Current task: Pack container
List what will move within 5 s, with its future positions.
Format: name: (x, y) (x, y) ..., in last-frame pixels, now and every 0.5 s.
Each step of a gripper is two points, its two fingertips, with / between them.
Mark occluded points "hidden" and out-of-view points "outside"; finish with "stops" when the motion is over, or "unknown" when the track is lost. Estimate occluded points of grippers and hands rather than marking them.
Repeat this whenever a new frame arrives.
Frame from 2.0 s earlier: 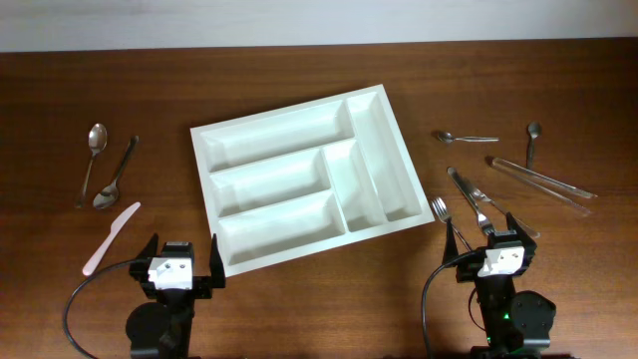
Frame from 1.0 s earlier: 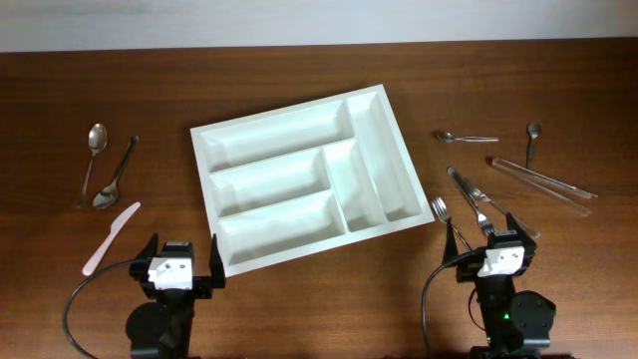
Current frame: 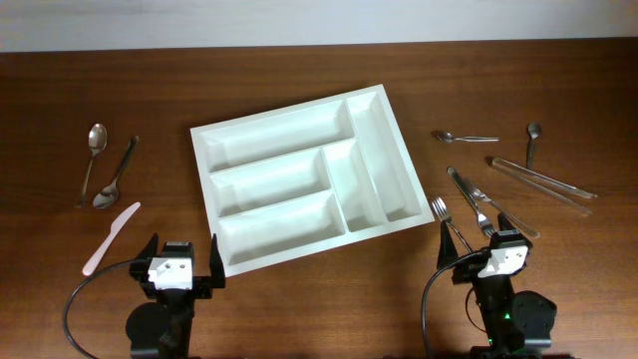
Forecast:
robot's left gripper: (157, 235)/(212, 235) (154, 231)/(210, 230) (155, 230)/(210, 226) (138, 191)/(194, 184) (89, 217)/(139, 195) (103, 231)/(150, 210) stops
robot's right gripper: (445, 223)/(498, 216) (448, 220)/(500, 214) (437, 171)/(484, 174) (528, 141)/(570, 162) (543, 168)/(568, 204) (546, 177)/(557, 206) (557, 181)/(562, 203) (549, 190)/(552, 210) (548, 190)/(550, 208) (549, 199)/(549, 200) (547, 199)/(547, 199)

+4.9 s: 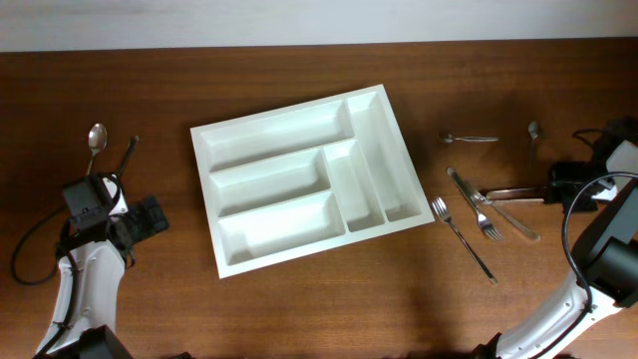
metal tongs: (538, 195) (533, 159) (439, 122) (341, 140) (330, 144) (319, 138) (309, 129) (301, 133) (291, 137) stops
robot's right gripper: (548, 200)/(548, 200) (550, 153)/(550, 153) (417, 105)/(417, 105) (325, 135)/(325, 135) (321, 136)/(321, 136) (312, 124)/(312, 123) (293, 106)/(293, 106) (293, 119)/(293, 119) (295, 120)/(304, 104) (416, 91)/(459, 86) (499, 153)/(540, 171)

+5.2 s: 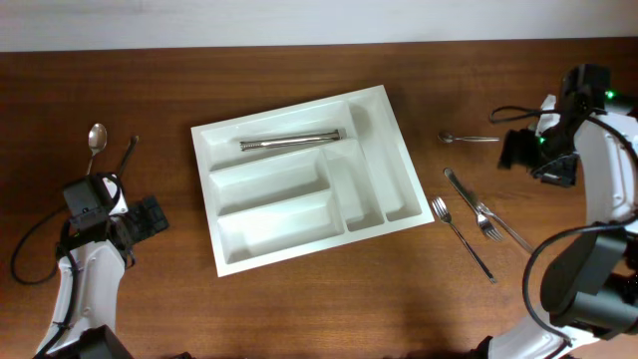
metal fork: (502, 222) (502, 222) (502, 222) (502, 223) (502, 223) (502, 224) (504, 223) (507, 222) (513, 218) (512, 200) (476, 137)
robot's right gripper: (502, 167)/(540, 178) (492, 198)/(525, 201) (482, 222)/(505, 218) (488, 225)/(506, 221) (488, 227)/(504, 224) (485, 227)/(501, 224) (497, 221)/(513, 218) (501, 216)/(518, 213) (510, 219)/(518, 217) (515, 213)/(515, 213) (468, 136)/(468, 136)

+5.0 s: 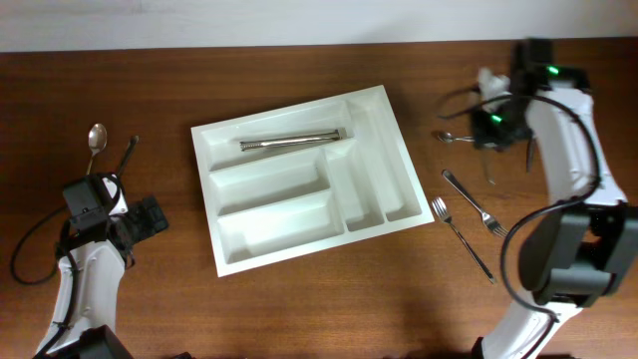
metal fork: (481, 138) (411, 139) (390, 155) (387, 167) stops
metal fork: (477, 204) (477, 204) (477, 204) (477, 204) (477, 204) (477, 204) (477, 204) (480, 197) (482, 183) (427, 143) (385, 152)
robot's right gripper: (475, 139)/(475, 139) (405, 135)/(405, 135) (380, 166)/(384, 165) (386, 153)/(405, 150) (491, 134)/(515, 133) (471, 200)/(488, 196) (474, 207)/(489, 203) (479, 206)/(484, 205) (483, 202)/(483, 201) (436, 142)/(437, 142) (380, 153)/(381, 153)

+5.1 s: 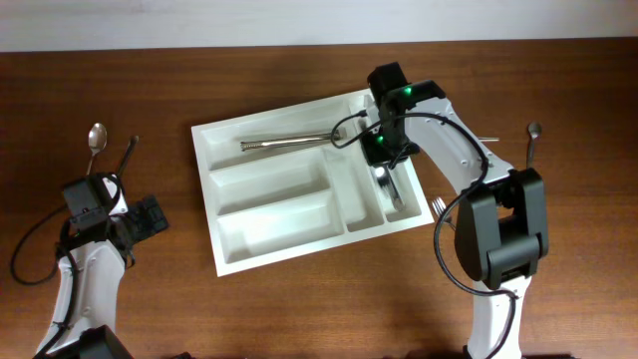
slim metal fork: (463, 238) (463, 238) (463, 238) (463, 238) (463, 238) (462, 239) (461, 240) (463, 222) (447, 177) (409, 161) (390, 167)
robot's right gripper: (373, 162)/(380, 160) (405, 144)/(427, 137) (476, 153)/(505, 146) (451, 232)/(486, 219) (445, 240)/(468, 228) (452, 234)/(459, 230) (456, 234)/(456, 234) (459, 214)/(459, 214) (458, 151)/(458, 151) (399, 142)/(399, 142) (380, 163)/(400, 157)

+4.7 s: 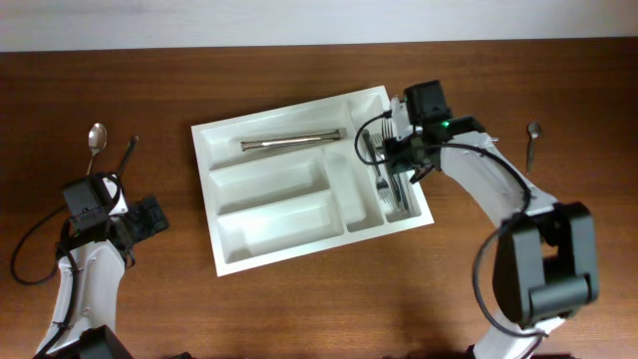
robot's right gripper: (391, 158)/(392, 158) (383, 156)/(401, 151) (465, 92)/(494, 94) (443, 131)/(468, 135) (433, 133)/(457, 132) (439, 136)/(458, 134) (440, 136)/(457, 134) (443, 137)/(455, 136) (451, 134)/(457, 134) (461, 134)/(465, 134) (468, 137)/(478, 136)

